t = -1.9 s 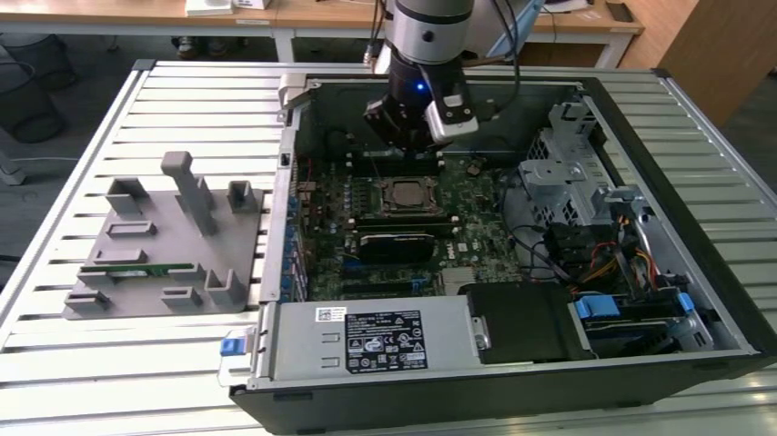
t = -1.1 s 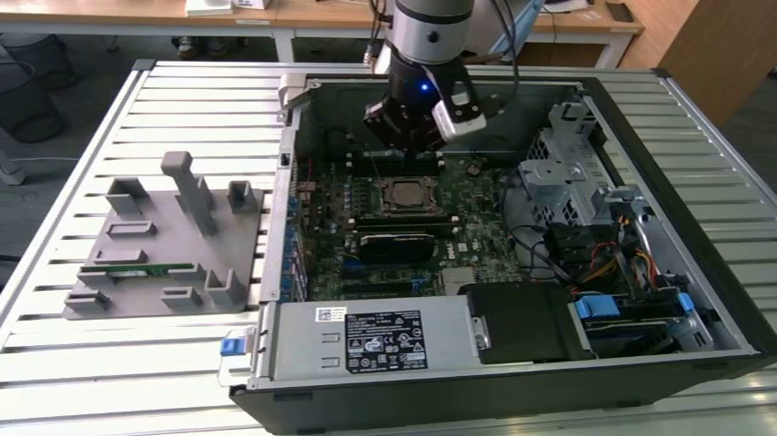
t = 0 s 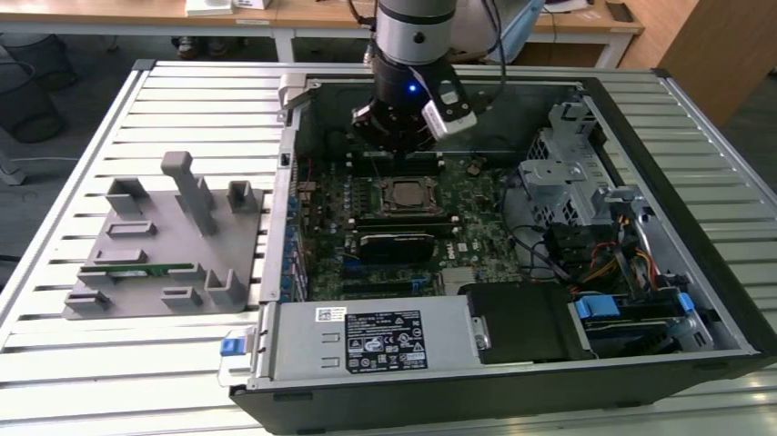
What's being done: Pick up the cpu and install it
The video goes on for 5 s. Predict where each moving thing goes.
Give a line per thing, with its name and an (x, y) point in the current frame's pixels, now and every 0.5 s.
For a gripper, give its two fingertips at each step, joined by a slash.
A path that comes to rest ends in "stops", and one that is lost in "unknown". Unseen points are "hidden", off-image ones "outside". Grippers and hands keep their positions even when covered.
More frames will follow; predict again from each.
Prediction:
gripper: (396, 173)/(396, 173) (385, 174)/(385, 174) (384, 174)/(384, 174) (379, 175)/(379, 175) (372, 174)/(371, 174) (368, 172)/(367, 172) (364, 168)/(364, 168) (362, 166)/(362, 166) (361, 162)/(361, 162) stops

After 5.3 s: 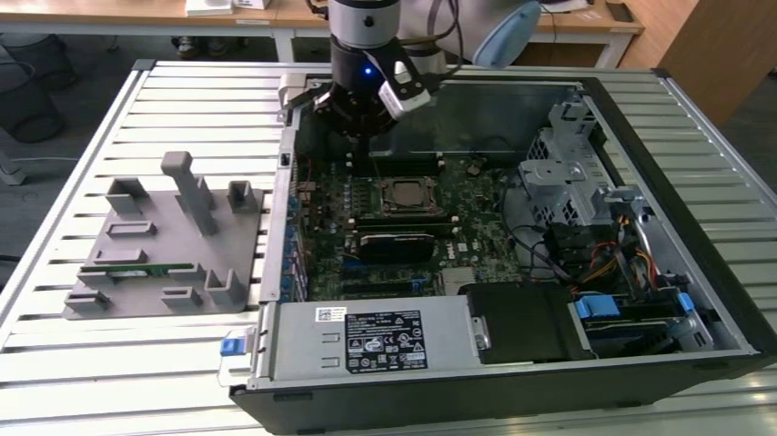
thin metal CPU socket lever: (375, 168) (376, 167) (378, 166) (381, 166) (384, 165) (391, 166) (399, 169) stops
gripper: (363, 158)/(363, 158) (368, 158)/(367, 158) (372, 158)/(372, 158) (374, 158)/(373, 158) (376, 159)/(376, 159) (382, 158)/(381, 158) (383, 157)/(382, 157) (384, 162)/(383, 162) (389, 166)/(389, 166) (392, 166)/(391, 166) (397, 166)/(396, 166)

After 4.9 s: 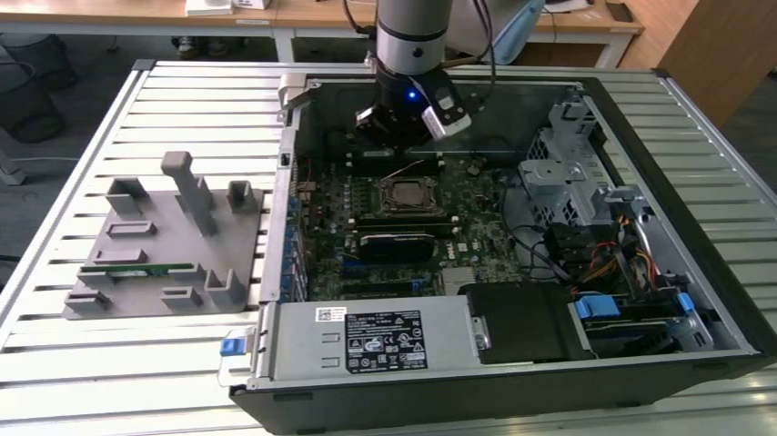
gripper: (396, 166)/(395, 166) (400, 166)/(400, 166) (403, 166)/(403, 166) (405, 166)/(405, 166) (407, 166)/(406, 166) (408, 166)/(408, 166) (409, 167)/(409, 167) (410, 167)/(410, 168) (412, 169)/(411, 169) stops

